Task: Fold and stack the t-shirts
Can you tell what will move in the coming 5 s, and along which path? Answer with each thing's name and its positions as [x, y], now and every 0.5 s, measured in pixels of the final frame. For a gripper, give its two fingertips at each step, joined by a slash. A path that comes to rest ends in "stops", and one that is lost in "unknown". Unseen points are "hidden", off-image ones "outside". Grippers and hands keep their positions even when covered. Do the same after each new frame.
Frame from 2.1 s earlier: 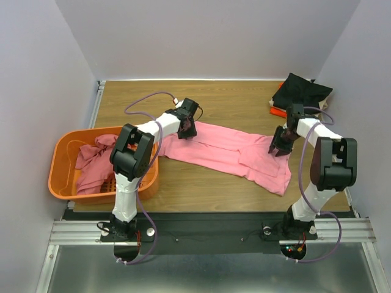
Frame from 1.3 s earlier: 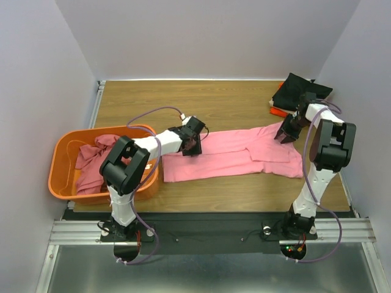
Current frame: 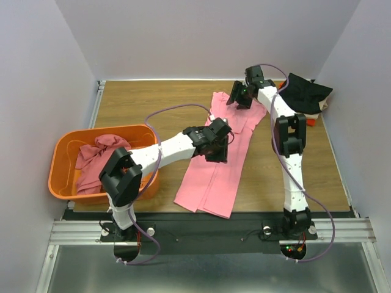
bright pink t-shirt: [222, 155] [222, 155] [223, 152] [223, 138] [219, 133] stops
robot's left gripper: [219, 161]/[227, 161] [204, 169]/[212, 171] [209, 174]/[216, 175] [211, 158]/[218, 157] [215, 134]/[224, 134] [192, 159]/[202, 159] [186, 174]/[196, 174] [188, 173]/[198, 173] [188, 175]/[198, 175] [186, 179]/[195, 179] [187, 185]/[194, 185]
robot's right gripper: [226, 103]/[236, 107] [234, 115]/[245, 118] [233, 114]/[243, 117] [226, 98]/[236, 101] [224, 95]/[236, 98] [235, 137]/[248, 140] [233, 178]/[245, 182] [236, 185]/[243, 187] [239, 185]/[239, 185] stops

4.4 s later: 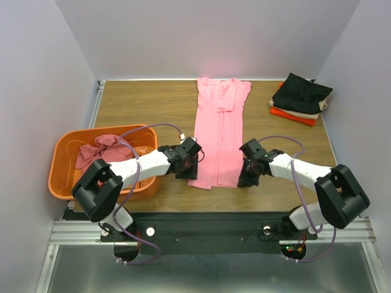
bright pink t-shirt: [219, 133] [219, 133] [220, 132] [221, 127] [221, 118] [221, 113] [221, 112] [222, 111] [222, 111] [222, 111] [224, 118]
robot's left gripper: [187, 178]/[196, 178] [186, 184]/[194, 184] [193, 184]/[193, 184] [198, 161]/[198, 161] [201, 138]/[201, 138] [198, 118]/[198, 118] [202, 111]/[202, 111] [194, 113]/[209, 109] [209, 115]/[226, 116] [215, 126]/[232, 129] [221, 135]/[238, 141]
robot's right gripper: [239, 185]/[240, 185] [239, 185]/[240, 185] [242, 185]/[242, 185] [237, 163]/[237, 163] [242, 139]/[243, 139] [241, 120]/[242, 120] [242, 114]/[243, 114] [238, 109]/[249, 113] [233, 104]/[244, 108] [241, 120]/[253, 124] [250, 121]/[263, 125]

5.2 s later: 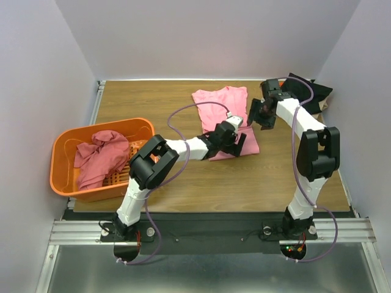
bright pink t-shirt: [225, 123] [225, 145] [225, 145] [225, 145] [225, 144] [225, 145] [224, 147] stops
robot's left gripper: [225, 143]/[241, 150] [221, 164]/[239, 172] [212, 156]/[232, 160] [216, 171]/[235, 178] [221, 175]/[238, 183] [222, 178]/[239, 187] [214, 171]/[234, 179] [209, 171]/[229, 174] [206, 176]/[227, 178] [203, 185]/[220, 187] [206, 188]/[217, 190]
robot's right gripper: [248, 125]/[261, 129] [242, 143]/[255, 146] [229, 157]/[242, 158] [226, 159]/[239, 159] [225, 151]/[237, 152] [223, 136]/[235, 137] [241, 134]/[255, 136] [249, 173]/[262, 175] [252, 179]/[259, 180] [253, 179]/[255, 179] [253, 179]/[255, 179]

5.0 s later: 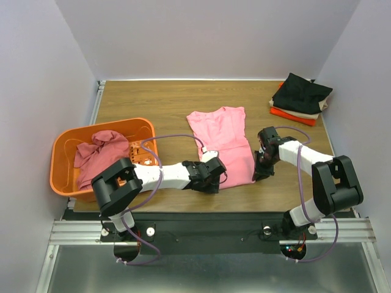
bright pink t-shirt: [224, 148] [224, 148] [226, 152] [232, 161] [234, 160] [231, 159] [230, 156] [225, 150] stops
robot's left gripper: [206, 188]/[217, 190] [211, 189]/[212, 189] [215, 191]/[216, 191] [222, 195]/[223, 195] [217, 173]/[218, 173] [212, 161]/[212, 160] [207, 157]/[208, 157] [191, 126]/[211, 121] [194, 141]/[214, 139] [197, 158]/[217, 157] [199, 160]/[218, 159]
robot's right gripper: [253, 179]/[255, 179] [254, 179]/[255, 179] [261, 172]/[262, 172] [264, 170]/[265, 170] [257, 148]/[258, 148] [249, 134]/[250, 134] [245, 131]/[245, 131] [240, 113]/[253, 116] [248, 122]/[262, 127] [245, 131]/[256, 137] [242, 136]/[254, 142]

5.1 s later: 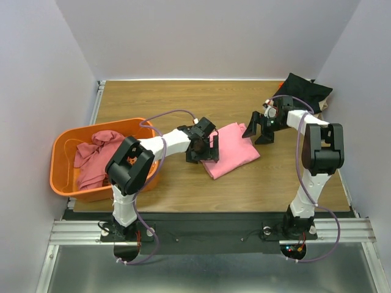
bright pink t-shirt: [225, 150] [225, 151] [219, 154] [217, 154] [228, 136] [249, 102] [274, 89] [297, 82] [297, 90] [299, 93] [299, 93]
robot's left gripper: [198, 162]/[217, 161] [202, 160]/[221, 159] [204, 159]/[222, 159] [209, 159]/[227, 157] [193, 153]/[211, 149] [189, 160]/[207, 157] [187, 167]/[205, 163] [187, 167]/[205, 163] [187, 167]/[205, 163] [186, 158]/[205, 154] [185, 145]/[205, 141]
robot's right gripper: [242, 136]/[254, 142] [230, 143]/[241, 147] [225, 151]/[231, 152] [220, 156]/[220, 157] [237, 131]/[238, 131] [251, 91]/[252, 91] [282, 71]/[283, 71] [305, 70]/[305, 71] [307, 84]/[308, 84] [310, 84]/[328, 93] [293, 86]/[312, 96]

